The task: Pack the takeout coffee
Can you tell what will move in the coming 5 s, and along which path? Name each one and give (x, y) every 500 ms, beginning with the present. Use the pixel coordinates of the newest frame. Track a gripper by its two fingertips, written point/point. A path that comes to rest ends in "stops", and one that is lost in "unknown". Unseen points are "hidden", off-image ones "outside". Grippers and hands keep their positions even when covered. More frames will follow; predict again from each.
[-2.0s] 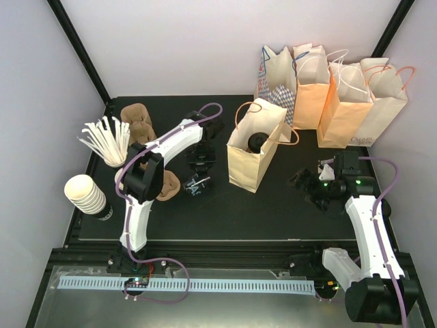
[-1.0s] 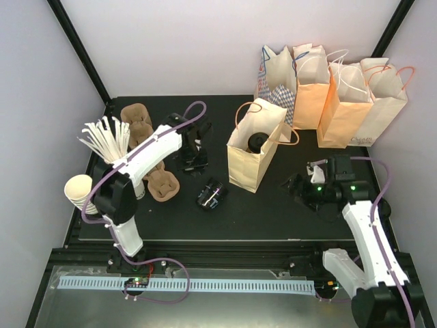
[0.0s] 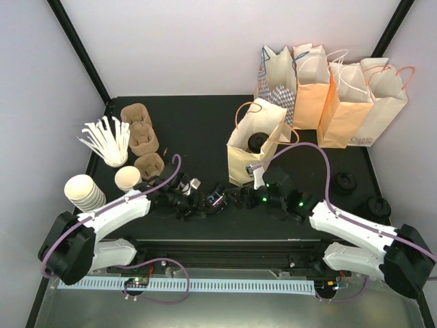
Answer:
black printed cup: (215, 200) (214, 200) (212, 198) (207, 198) (207, 199) (209, 199) (208, 198) (207, 198) (205, 188) stops
black printed cup: (217, 197) (216, 197) (215, 196) (210, 197) (211, 198) (212, 199) (211, 199) (211, 198) (210, 188) (208, 187) (205, 186)
robot's left gripper: (206, 216)/(215, 210) (207, 220)/(215, 214) (204, 220)/(212, 215) (199, 216)/(207, 212) (198, 214)/(205, 210) (198, 203)/(206, 199) (190, 198)/(201, 193) (190, 200)/(201, 195) (193, 199)/(202, 194) (204, 201)/(213, 196) (191, 196)/(200, 192)
robot's right gripper: (226, 192)/(244, 185) (223, 194)/(237, 192) (215, 192)/(223, 190) (207, 200)/(210, 198) (207, 193)/(208, 193) (213, 185)/(216, 184) (219, 198)/(226, 198) (217, 199)/(219, 199) (215, 191)/(216, 191) (215, 188)/(216, 188) (210, 181)/(210, 181)

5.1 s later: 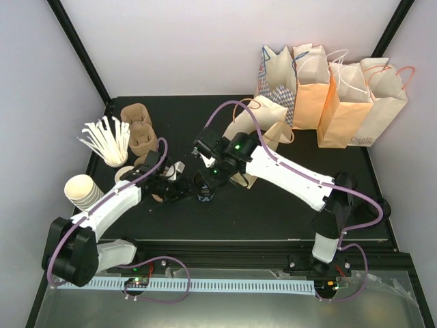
black printed cup: (204, 189) (202, 191) (201, 191) (201, 191) (201, 191) (203, 183) (184, 153) (177, 155) stops
black printed cup: (204, 186) (217, 179) (253, 191) hidden (255, 203) stops
robot's left gripper: (190, 197)/(199, 192) (185, 192)/(197, 187) (183, 193)/(196, 188) (185, 189)/(197, 187) (187, 191)/(196, 190) (192, 184)/(193, 184) (175, 155)/(176, 154) (166, 158)/(168, 157) (162, 162)/(171, 160) (148, 154)/(169, 149) (149, 150)/(176, 145)
robot's right gripper: (210, 180)/(211, 180) (221, 177)/(221, 177) (260, 200)/(260, 199) (262, 205)/(263, 204) (254, 207)/(262, 200) (241, 203)/(251, 195) (245, 199)/(258, 190) (270, 190)/(287, 187) (275, 183)/(292, 182) (275, 172)/(303, 173) (292, 157)/(320, 164)

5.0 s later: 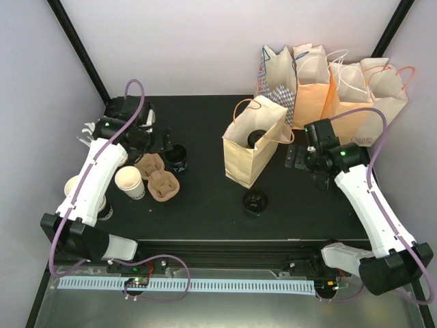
black cup lid: hidden (345, 182) (345, 182) (345, 182) (345, 182) (345, 182) (345, 181) (344, 180) (345, 179) (346, 178) (340, 172)
robot's left gripper: (146, 150)/(173, 144) (158, 158)/(183, 151) (179, 165)/(199, 160) (186, 165)/(205, 161) (189, 167)/(208, 163) (189, 167)/(208, 163) (190, 169)/(209, 165) (190, 171)/(209, 167) (190, 172)/(209, 167) (190, 172)/(209, 168) (193, 174)/(212, 170)
robot's right gripper: (290, 157)/(318, 164) (315, 157)/(342, 172) (326, 165)/(346, 181) (335, 168)/(355, 184) (339, 172)/(354, 187) (339, 172)/(351, 185) (339, 172)/(349, 183) (342, 170)/(349, 176) (343, 170)/(347, 174) (345, 171)/(346, 172) (341, 162)/(342, 163)

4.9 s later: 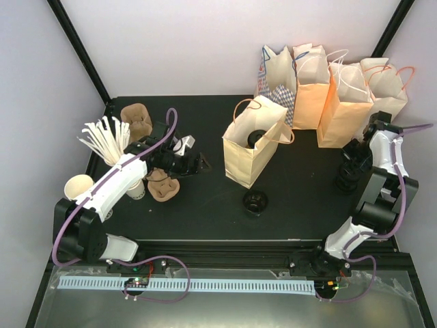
black cup lid: (350, 172) (303, 175) (272, 194) (260, 200) (255, 201) stops
robot's left gripper: (192, 173)/(211, 169) (198, 181)/(216, 179) (207, 199)/(224, 195) (211, 198)/(227, 191) (210, 197)/(226, 190) (212, 196)/(228, 189) (212, 196)/(228, 188) (212, 196)/(228, 189) (212, 196)/(228, 189) (213, 197)/(228, 189) (220, 198)/(232, 193)
robot's right gripper: (345, 163)/(346, 165) (297, 169)/(298, 169) (265, 196)/(266, 196) (252, 194)/(253, 194) (247, 198)/(248, 198) (246, 196)/(247, 195) (249, 199)/(250, 199) (246, 201)/(247, 201) (246, 203)/(248, 202) (239, 199)/(251, 194) (240, 203)/(263, 194)

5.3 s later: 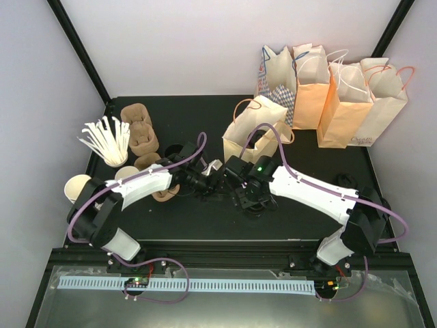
black printed cup: (255, 203) (255, 203) (255, 203) (253, 205) (253, 206) (253, 206) (251, 207) (248, 207) stops
black cup lid: (255, 201) (255, 201) (255, 201) (254, 202) (254, 203) (254, 204) (252, 204) (249, 205) stops
robot's left gripper: (223, 199)/(234, 193) (225, 200)/(235, 194) (228, 201)/(237, 196) (231, 204)/(239, 199) (234, 206)/(242, 202) (238, 207)/(243, 204) (238, 210)/(244, 206) (231, 205)/(237, 201) (230, 205)/(236, 200) (233, 204)/(237, 201) (234, 205)/(236, 203)
robot's right gripper: (240, 204)/(265, 195) (244, 204)/(268, 196) (245, 205)/(265, 197) (245, 205)/(264, 198) (246, 206)/(264, 199) (246, 207)/(264, 200) (247, 208)/(264, 199) (243, 208)/(256, 195) stops

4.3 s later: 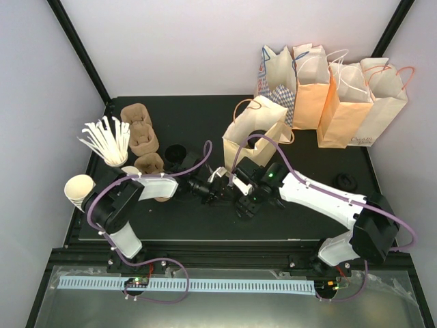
black printed cup: (247, 208) (247, 208) (247, 208) (243, 210) (241, 205) (234, 195) (226, 191) (218, 187) stops
black cup lid: (247, 206) (247, 206) (248, 206) (245, 207) (241, 202) (237, 194) (234, 193) (231, 193) (231, 192) (230, 191) (228, 188)
robot's left gripper: (232, 204)/(236, 201) (234, 204)/(236, 202) (234, 205)/(236, 204) (230, 207)/(235, 203) (224, 208)/(231, 204) (220, 213)/(228, 208) (202, 200)/(212, 195) (186, 180)/(200, 178) (195, 179)/(208, 176) (203, 180)/(213, 177) (206, 178)/(214, 175)
robot's right gripper: (242, 210)/(254, 196) (242, 210)/(255, 196) (241, 211)/(255, 198) (239, 212)/(253, 200) (235, 204)/(254, 201) (227, 195)/(255, 194) (227, 199)/(253, 201) (222, 196)/(244, 205) (225, 193)/(234, 202) (221, 185)/(228, 193) (226, 188)/(230, 193)

